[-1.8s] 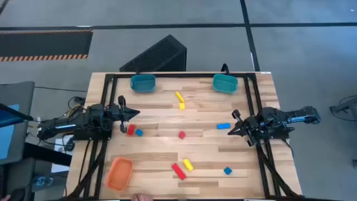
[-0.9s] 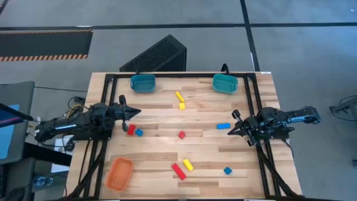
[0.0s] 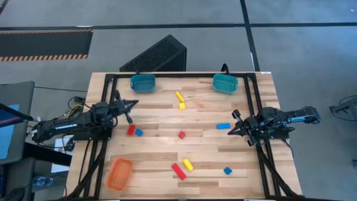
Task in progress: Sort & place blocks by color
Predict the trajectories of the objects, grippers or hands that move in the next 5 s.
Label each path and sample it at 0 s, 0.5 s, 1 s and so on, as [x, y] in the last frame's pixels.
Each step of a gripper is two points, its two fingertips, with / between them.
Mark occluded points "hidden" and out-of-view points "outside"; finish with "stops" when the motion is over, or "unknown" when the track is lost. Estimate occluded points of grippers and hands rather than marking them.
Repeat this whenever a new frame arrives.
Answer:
blue cylinder block: [223, 126] [223, 126] [223, 126] [223, 126] [223, 126] [223, 126] [223, 126] [223, 126] [224, 128] [226, 127] [225, 103]
robot's left gripper: [138, 100]/[138, 100] [133, 91]/[133, 91] [130, 87]/[130, 87] [133, 91]/[133, 91] [138, 98]/[138, 99] [142, 97]/[144, 102] [148, 97]/[150, 102] [156, 98]/[158, 103] [155, 97]/[157, 101] stops
robot's right gripper: [229, 135]/[228, 134] [229, 129]/[229, 128] [240, 85]/[240, 84] [235, 86]/[235, 86] [221, 98]/[221, 98] [215, 112]/[218, 108] [221, 126]/[224, 120] [222, 126]/[224, 120] [222, 131]/[223, 124] [219, 129]/[220, 125] [214, 96]/[214, 95]

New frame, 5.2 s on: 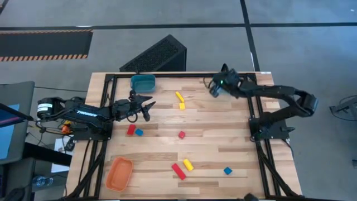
robot's left gripper: [153, 97]/[156, 101] [151, 101]/[154, 105] [151, 101]/[154, 105] [153, 97]/[156, 101] [158, 94]/[160, 100] [162, 94]/[164, 100] [163, 99]/[164, 105] [163, 98]/[164, 103] [163, 97]/[164, 103] stops
robot's right gripper: [216, 80]/[217, 79] [220, 83]/[222, 81] [218, 88]/[224, 84] [220, 116]/[225, 112] [227, 152]/[232, 148] [229, 170]/[236, 166] [228, 177]/[234, 171] [223, 160]/[229, 154] [214, 150]/[219, 144] [211, 146]/[217, 141] [214, 146]/[218, 143]

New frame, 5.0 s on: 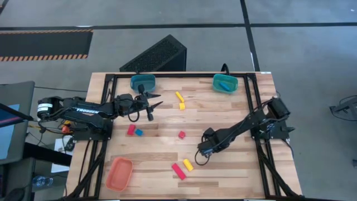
blue cylinder block: [224, 87] [224, 87] [224, 87] hidden hidden hidden hidden hidden hidden [233, 85] [233, 85]
green plastic bin: [225, 83] [225, 83] [225, 83] [228, 83] [234, 84] stops
robot's left gripper: [161, 96]/[163, 101] [162, 96]/[163, 101] [161, 96]/[163, 102] [159, 94]/[161, 99] [157, 95]/[160, 99] [158, 94]/[160, 99] [158, 94]/[160, 99] [159, 99]/[161, 104] [162, 125]/[161, 131] [151, 124]/[152, 130] [141, 124]/[143, 129]
robot's right gripper: [214, 146]/[218, 143] [210, 126]/[211, 125] [211, 90]/[211, 90] [215, 83]/[215, 83] [219, 78]/[219, 78] [229, 81]/[230, 81] [222, 82]/[227, 81] [193, 93]/[198, 90] [174, 119]/[177, 112] [154, 137]/[158, 128] [142, 137]/[145, 127]

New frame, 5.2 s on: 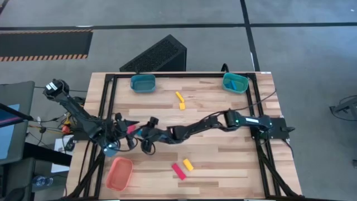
blue cube: [139, 132] [138, 132] [138, 130] [138, 129] [138, 128] [137, 126] [136, 125] [136, 126] [137, 126] hidden hidden
robot's right gripper: [137, 138]/[140, 126] [137, 136]/[141, 125] [139, 136]/[142, 126] [140, 134]/[143, 128] [141, 130]/[143, 126] [139, 127]/[142, 120] [130, 126]/[133, 118] [131, 128]/[134, 121] [136, 132]/[137, 124] [137, 130]/[138, 124] [153, 129]/[153, 123]

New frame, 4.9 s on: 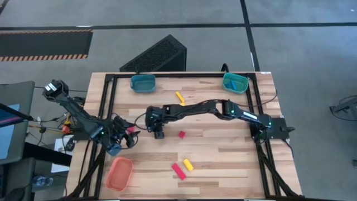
blue cube: hidden [164, 113] [186, 101] [202, 90] hidden hidden hidden hidden hidden hidden [235, 87]
green plastic bin: [235, 83] [235, 83] [235, 83] [235, 83] [236, 83] [233, 83] [227, 85] [221, 87] [227, 83] [231, 82] [231, 82]
robot's left gripper: [136, 125]/[140, 131] [137, 121]/[142, 127] [141, 115]/[145, 119] [144, 101]/[148, 104] [145, 100]/[149, 103] [153, 92]/[157, 95] [168, 104]/[170, 108] [167, 113]/[169, 117] [164, 112]/[167, 117] stops
robot's right gripper: [152, 130]/[151, 124] [160, 121]/[160, 115] [180, 105]/[182, 99] [215, 81]/[221, 79] [229, 81]/[236, 81] [221, 85]/[229, 82] [199, 95]/[205, 89] [195, 104]/[201, 98] [218, 93]/[225, 88] [197, 103]/[204, 97] [181, 108]/[187, 101]

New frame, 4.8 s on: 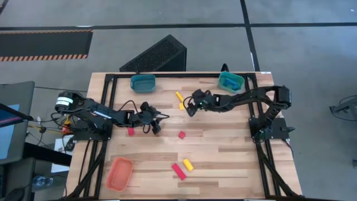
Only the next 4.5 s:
yellow cube: [182, 106] [182, 106] hidden hidden [176, 113] [177, 114] [177, 113] [176, 113] stops
robot's left gripper: [161, 113]/[164, 118] [162, 113]/[164, 117] [160, 111]/[163, 116] [160, 110]/[163, 115] [163, 114]/[165, 119] [168, 117]/[169, 124] [170, 109]/[171, 115] [173, 111]/[173, 116] [173, 109]/[174, 114] [175, 109]/[175, 113]
robot's right gripper: [187, 104]/[193, 98] [177, 109]/[183, 103] [180, 108]/[184, 104] [179, 112]/[181, 107] [178, 116]/[179, 112] [175, 121]/[176, 116] [179, 113]/[180, 108] [177, 116]/[178, 112] stops

